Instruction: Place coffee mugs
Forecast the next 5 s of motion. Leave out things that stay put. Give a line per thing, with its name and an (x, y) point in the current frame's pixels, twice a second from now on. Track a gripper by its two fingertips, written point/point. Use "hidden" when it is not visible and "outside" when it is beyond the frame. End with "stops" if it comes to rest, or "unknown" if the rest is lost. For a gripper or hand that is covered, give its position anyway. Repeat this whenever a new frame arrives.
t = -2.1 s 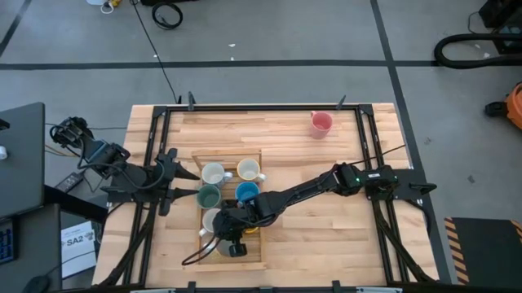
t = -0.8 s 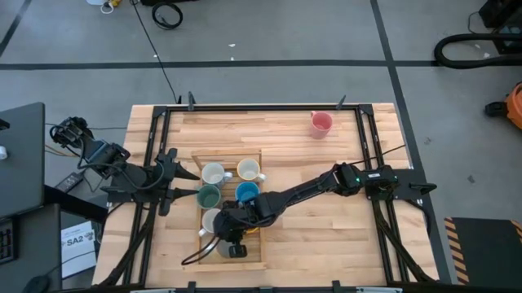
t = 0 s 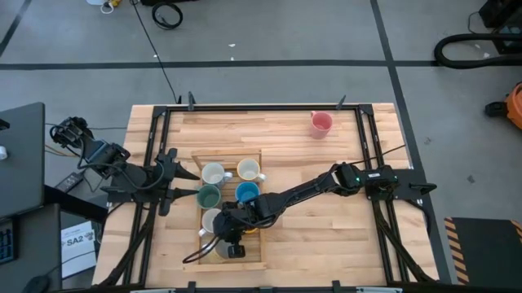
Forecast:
white mug with tan rim: (225, 246) (221, 247) (216, 247) (211, 248) stops
robot's right gripper: (220, 240)/(220, 237) (217, 240)/(217, 234) (213, 243)/(212, 235) (209, 236)/(208, 228) (231, 219)/(229, 211) (275, 189)/(273, 181) (310, 145)/(311, 138) (320, 132)/(322, 126) (320, 133)/(322, 127) (321, 135)/(322, 132) (321, 139)/(322, 138)

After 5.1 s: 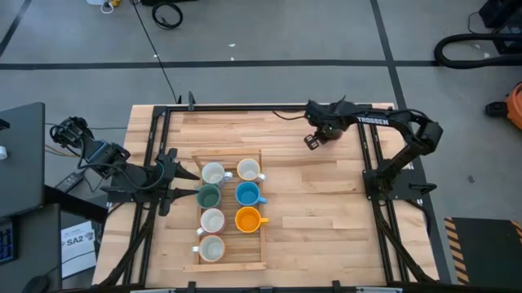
pink mug: (324, 130) (322, 139) (321, 147) (320, 155) stops
robot's right gripper: (320, 141)/(321, 140) (311, 158)/(312, 158) (311, 155)/(313, 156) (308, 152)/(311, 153) (307, 152)/(311, 153) (306, 152)/(312, 154) (308, 146)/(314, 148) (325, 140)/(330, 138) (342, 146)/(344, 140) (340, 151)/(340, 145) (338, 152)/(337, 146)

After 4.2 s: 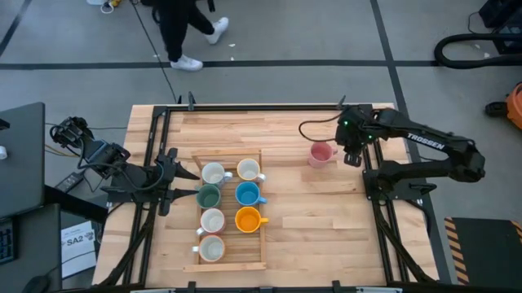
pink mug: (321, 155) (321, 155) (321, 155) (321, 155) (321, 155) (317, 156) (313, 157) (308, 164) (300, 174) (293, 187) (289, 202)
robot's right gripper: (343, 151)/(345, 145) (339, 152)/(339, 146) (337, 152)/(336, 145) (334, 155)/(334, 149) (333, 158)/(333, 152) (333, 157)/(332, 154) (328, 159)/(328, 156) (324, 167)/(323, 164) (314, 178)/(314, 175) (306, 189)/(306, 186) (303, 205)/(302, 202)

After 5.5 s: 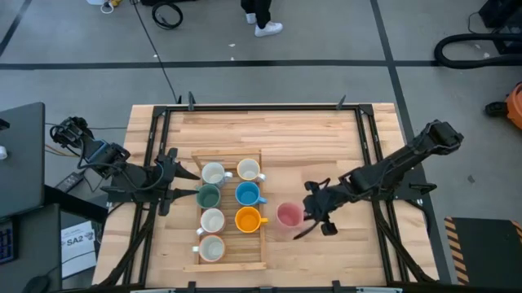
pink mug: (290, 216) (286, 230) (277, 243) (266, 246) (262, 243) (260, 241) (261, 242) (262, 242) stops
white mug with tan rim: (211, 248) (211, 248) (211, 248) (209, 248) (207, 248) (207, 248) (207, 248) (207, 248) (207, 248) (217, 247) (230, 245)
wooden tray: (229, 210) (229, 210) (229, 210) (228, 211) (228, 212) (228, 212) (228, 212) (228, 212) (228, 212) (233, 210) (240, 207)
bright blue mug: (248, 194) (248, 194) (248, 194) (248, 195) (248, 196) (248, 196) (248, 196) (248, 196) (248, 196) (252, 192) (256, 187)
white mug with reddish rim: (212, 221) (212, 221) (212, 221) (210, 221) (210, 221) (210, 221) (210, 221) (210, 221) (210, 221) (217, 220) (226, 219)
yellow mug: (249, 220) (249, 220) (249, 220) (247, 221) (246, 221) (246, 221) (246, 221) (246, 221) (246, 221) (253, 217) (261, 211)
robot's left gripper: (200, 179)/(199, 191) (201, 179)/(200, 191) (201, 179)/(200, 192) (201, 179)/(200, 192) (201, 180)/(200, 192) (209, 165)/(210, 176) (221, 149)/(222, 160) (223, 146)/(224, 156) (225, 148)/(225, 157) (225, 150)/(226, 155) (225, 149)/(226, 153)
robot's right gripper: (303, 219)/(302, 216) (302, 231)/(301, 228) (291, 245)/(290, 241) (278, 250)/(276, 246) (275, 246)/(274, 242) stops

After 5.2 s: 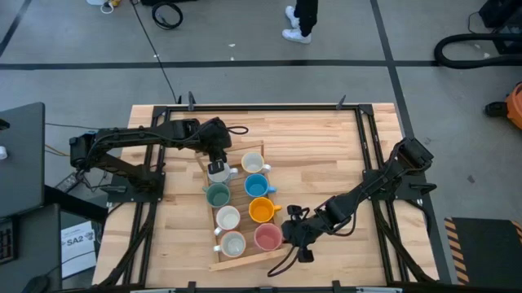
pale blue mug: (220, 173) (221, 173) (221, 173) (221, 172) (222, 172) (224, 170) (228, 168) stops
robot's left gripper: (225, 149)/(226, 153) (227, 148)/(228, 152) (227, 148)/(227, 152) (227, 148)/(227, 152) (227, 148)/(227, 152) (231, 146)/(231, 151) (237, 145)/(238, 150) (239, 143)/(240, 151) (241, 140)/(242, 151) stops
robot's right gripper: (283, 243)/(283, 239) (281, 238)/(281, 235) (279, 240)/(279, 236) (279, 241)/(278, 237) (281, 247)/(279, 239) (279, 250)/(276, 239) (280, 249)/(277, 239) (282, 248)/(279, 238) (287, 243)/(284, 232) (288, 229)/(285, 219) (287, 214)/(284, 203)

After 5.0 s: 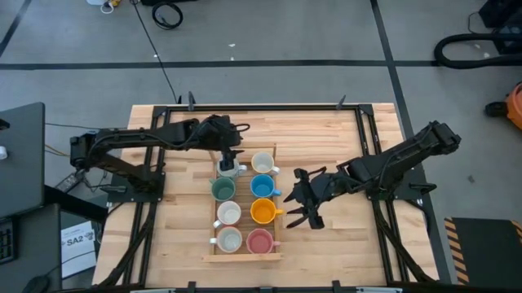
robot's left gripper: (242, 140)/(244, 151) (230, 139)/(231, 152) (190, 150)/(188, 164) (181, 157)/(178, 171) (185, 162)/(183, 175) (190, 166)/(189, 179) (198, 169)/(196, 181) (202, 170)/(201, 182) (203, 165)/(203, 177) stops
robot's right gripper: (287, 214)/(284, 203) (294, 196)/(292, 184) (311, 167)/(311, 156) (317, 168)/(317, 157) (322, 168)/(322, 158) (327, 166)/(327, 157) (329, 165)/(329, 156) (325, 168)/(325, 159) stops

